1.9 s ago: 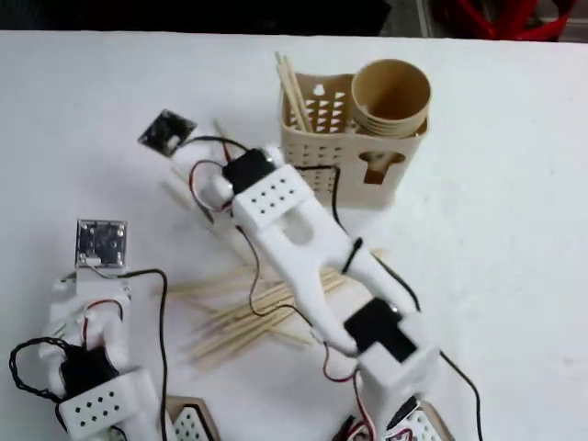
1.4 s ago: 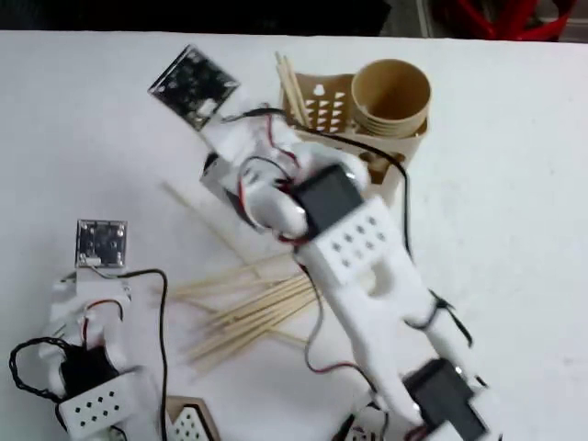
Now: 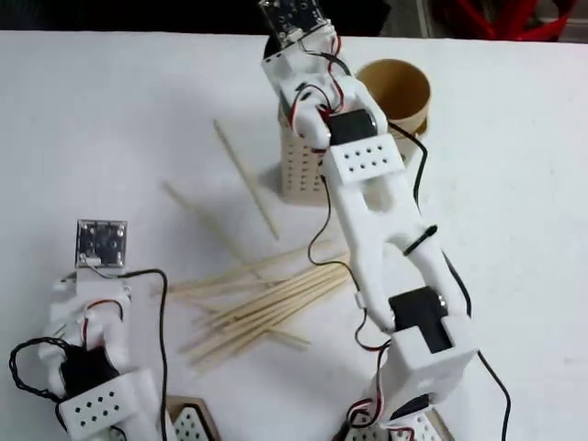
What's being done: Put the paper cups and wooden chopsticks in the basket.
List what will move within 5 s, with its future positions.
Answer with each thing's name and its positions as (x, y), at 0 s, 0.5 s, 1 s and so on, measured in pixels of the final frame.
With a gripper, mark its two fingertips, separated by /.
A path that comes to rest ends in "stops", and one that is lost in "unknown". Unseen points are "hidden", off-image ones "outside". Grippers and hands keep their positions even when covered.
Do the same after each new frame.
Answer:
wooden chopstick: (295, 71) (308, 94) stops
wooden chopstick: (277, 304) (277, 304) (277, 304) (277, 304) (277, 304) (277, 304) (279, 302) (282, 299) (285, 290) (285, 247) (283, 169)
wooden chopstick: (285, 311) (285, 311) (285, 311) (285, 311) (285, 311) (285, 311) (286, 308) (288, 304) (289, 295) (288, 251) (287, 171)
left gripper: (70, 278)/(99, 278) (70, 278)/(99, 278) (70, 278)/(99, 278) (105, 253)/(135, 263) (176, 247)/(197, 271) (250, 266)/(264, 298) (276, 281)/(288, 308) (280, 287)/(288, 304) (284, 283)/(289, 294) (277, 247)/(282, 254) (262, 179)/(268, 185)
right gripper: (275, 37)/(288, 33) (280, 47)/(303, 40) (299, 70)/(323, 62) (351, 122)/(376, 116) (430, 167)/(455, 167) (501, 188)/(523, 196) (523, 192)/(544, 203) stops

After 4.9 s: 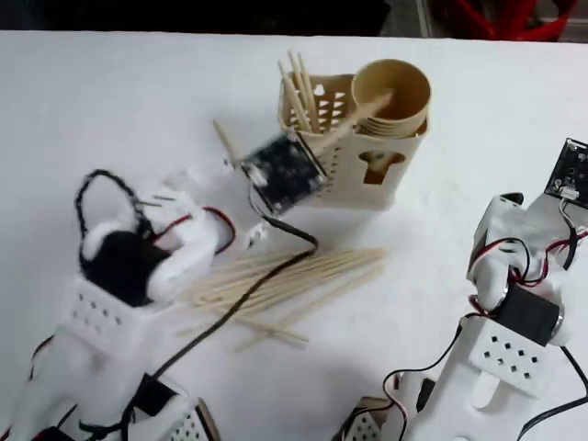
wooden chopstick: (280, 176) (296, 138) (311, 99) (326, 60) (318, 93) (315, 100) stops
wooden chopstick: (284, 179) (298, 140) (313, 101) (327, 62) (331, 102) (332, 111) stops
wooden chopstick: (274, 281) (274, 281) (274, 281) (274, 281) (274, 281) (274, 281) (274, 281) (274, 281) (274, 281) (275, 280) (271, 266)
wooden chopstick: (290, 277) (290, 277) (290, 277) (290, 277) (290, 277) (290, 277) (290, 277) (290, 277) (289, 277) (288, 277) (285, 263)
left gripper: (258, 187)/(264, 194) (279, 145)/(288, 148) (300, 102)/(311, 103) (322, 60)/(335, 57) (308, 78)/(336, 85) (287, 127)/(312, 143) (268, 203)/(286, 225) (266, 255)/(280, 280) (273, 270)/(282, 290) (279, 275)/(284, 286) (277, 264)/(281, 273)

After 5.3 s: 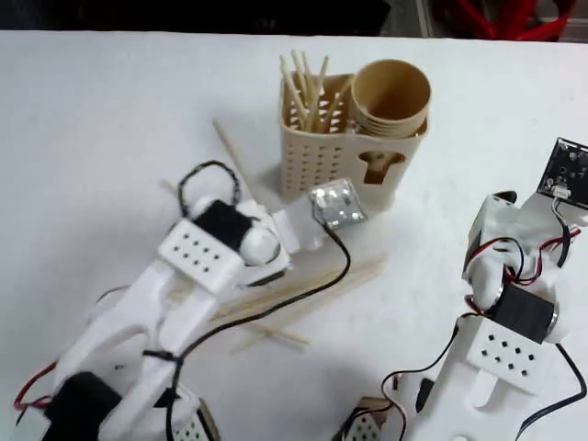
wooden chopstick: (267, 255) (266, 223) (283, 149) (300, 94) (315, 72) (340, 66) (309, 90) (295, 97) stops
wooden chopstick: (283, 253) (287, 219) (304, 147) (316, 90) (325, 63) (346, 59) (339, 89) (330, 98) stops
wooden chopstick: (301, 287) (301, 287) (301, 287) (301, 287) (302, 285) (304, 279) (304, 277) stops
wooden chopstick: (243, 263) (243, 263) (243, 263) (244, 259) (247, 250) (249, 241) (250, 239) (250, 239) (250, 239) (250, 239) hidden
left gripper: (274, 255)/(278, 263) (264, 223)/(269, 232) (273, 164)/(282, 172) (290, 105)/(301, 115) (316, 59)/(328, 70) (340, 53)/(352, 61) (330, 69)/(354, 83) (297, 110)/(321, 129) (280, 174)/(300, 196) (269, 243)/(284, 267) (268, 261)/(279, 290)

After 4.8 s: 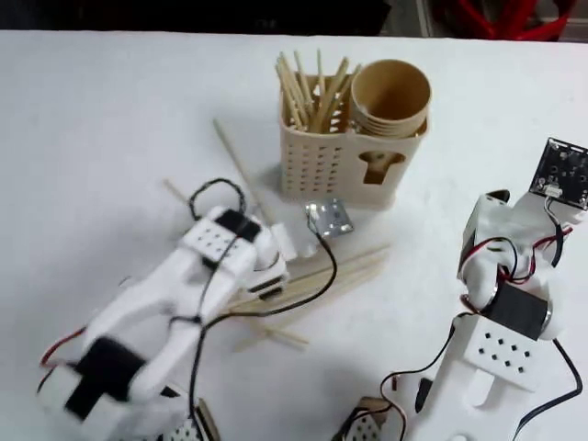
wooden chopstick: (304, 277) (303, 266) (306, 267) (320, 217) (345, 148) (371, 85) (375, 71) (354, 61) (342, 126) (347, 135) (347, 135)
wooden chopstick: (287, 291) (284, 282) (287, 277) (304, 226) (332, 157) (361, 94) (367, 79) (349, 65) (322, 96) stops
wooden chopstick: (261, 298) (261, 284) (265, 280) (280, 234) (302, 183) (325, 141) (334, 127) (329, 123) (248, 213) (244, 213) (243, 213)
wooden chopstick: (219, 235) (202, 243) (208, 242) stops
left gripper: (266, 261)/(278, 290) (271, 262)/(281, 289) (281, 271)/(286, 280) (295, 225)/(300, 234) (313, 164)/(319, 173) (333, 106)/(341, 114) (349, 83)/(358, 91) (336, 77)/(347, 85) (305, 97)/(334, 107) (277, 107)/(310, 120) (172, 142)/(199, 152)
right gripper: (508, 191)/(531, 200) (509, 189)/(531, 199) (509, 189)/(531, 199) (509, 189)/(531, 199) (509, 189)/(531, 199) (509, 189)/(531, 199) (509, 189)/(531, 199) (509, 189)/(531, 199) (509, 189)/(531, 199) (509, 189)/(531, 199) (490, 183)/(514, 190)

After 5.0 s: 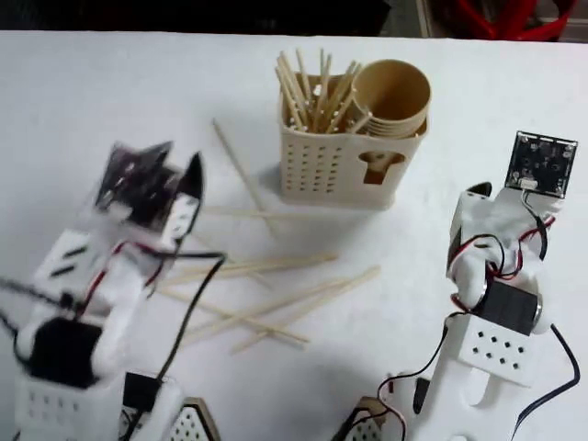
left gripper: (172, 142)/(199, 152) (89, 201)/(117, 200) (81, 215)/(109, 213) (73, 229)/(101, 225) (66, 240)/(95, 235) stops
right gripper: (490, 183)/(514, 190) (449, 182)/(475, 185) (363, 214)/(385, 210) (277, 247)/(295, 235) (208, 273)/(223, 255) (210, 271)/(221, 259) (214, 257)/(220, 249) (222, 192)/(229, 186) (228, 141)/(237, 135) (227, 142)/(240, 133) (227, 143)/(243, 132)

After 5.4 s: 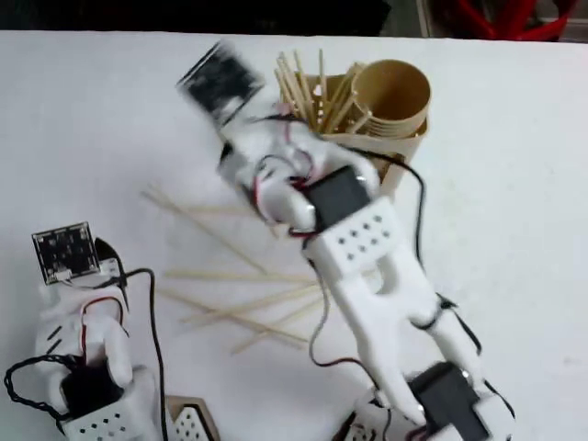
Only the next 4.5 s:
wooden chopstick: (239, 212) (239, 212) (239, 212) (235, 208) (227, 193) (219, 171) (209, 142) (209, 82) (274, 32) (309, 44)
wooden chopstick: (246, 179) (246, 179) (246, 179) (240, 184) (227, 182) (221, 163) (213, 136) (214, 78) (267, 28) hidden
right gripper: (226, 143)/(245, 130) (216, 190)/(235, 175) (214, 218)/(234, 198) (221, 210)/(237, 192) (221, 193)/(229, 185) (215, 171)/(223, 164) (208, 142)/(215, 136) (209, 83)/(218, 77) (266, 25)/(277, 21) (303, 23)/(321, 17)

